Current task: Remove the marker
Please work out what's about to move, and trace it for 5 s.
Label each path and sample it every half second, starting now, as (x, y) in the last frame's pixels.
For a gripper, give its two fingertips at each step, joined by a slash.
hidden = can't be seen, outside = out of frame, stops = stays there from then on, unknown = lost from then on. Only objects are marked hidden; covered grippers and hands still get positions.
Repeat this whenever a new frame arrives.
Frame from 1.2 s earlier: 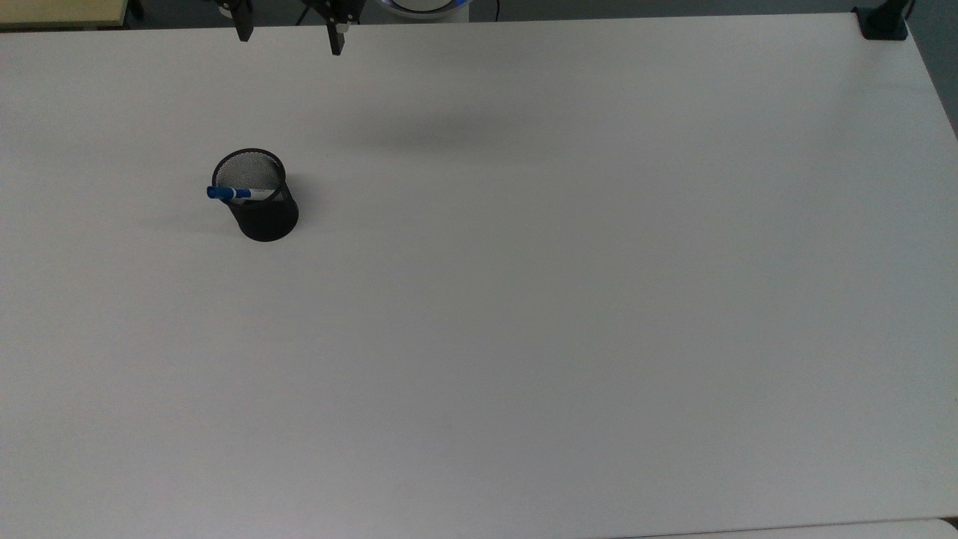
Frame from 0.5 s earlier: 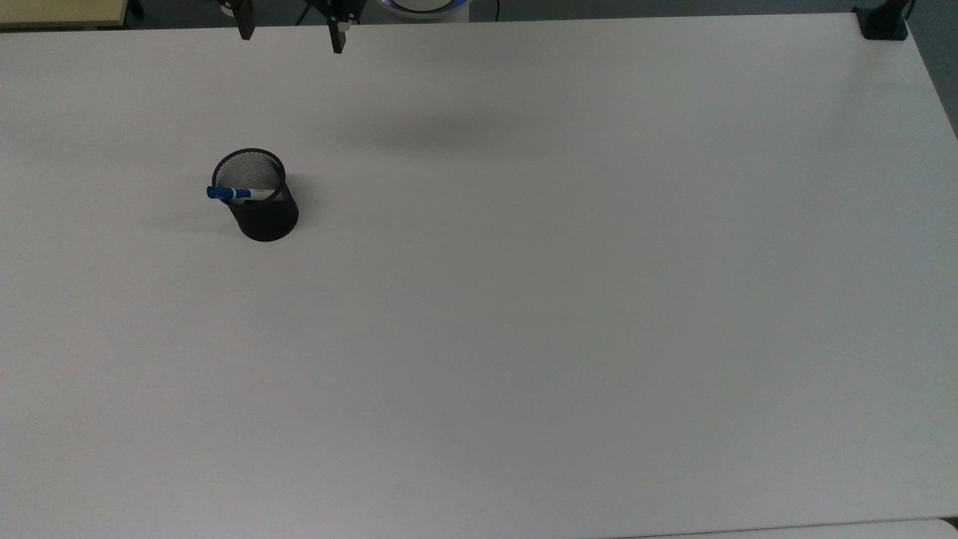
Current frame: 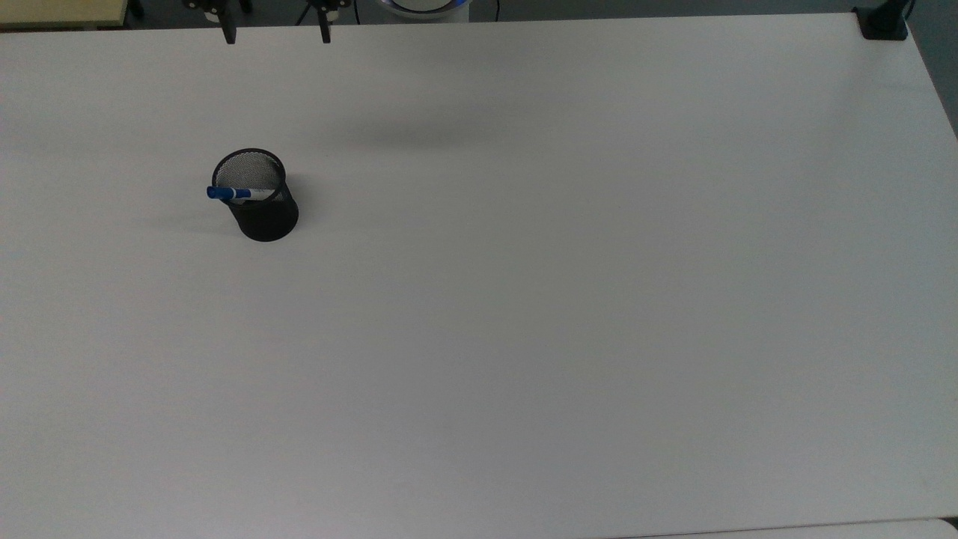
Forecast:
blue and white marker: (247, 195) (247, 195) (247, 195) (245, 193) (240, 186) (248, 133) (326, 109) (366, 166) (373, 205) stops
gripper: (236, 37)/(323, 38) (183, 80)/(265, 84) (165, 141)/(232, 162) (189, 189)/(227, 206) (204, 198)/(216, 204) (182, 125)/(195, 131) (311, 135)/(326, 136) (352, 207)/(365, 207) (346, 229)/(378, 230) (315, 210)/(384, 218) (288, 59)/(369, 73)

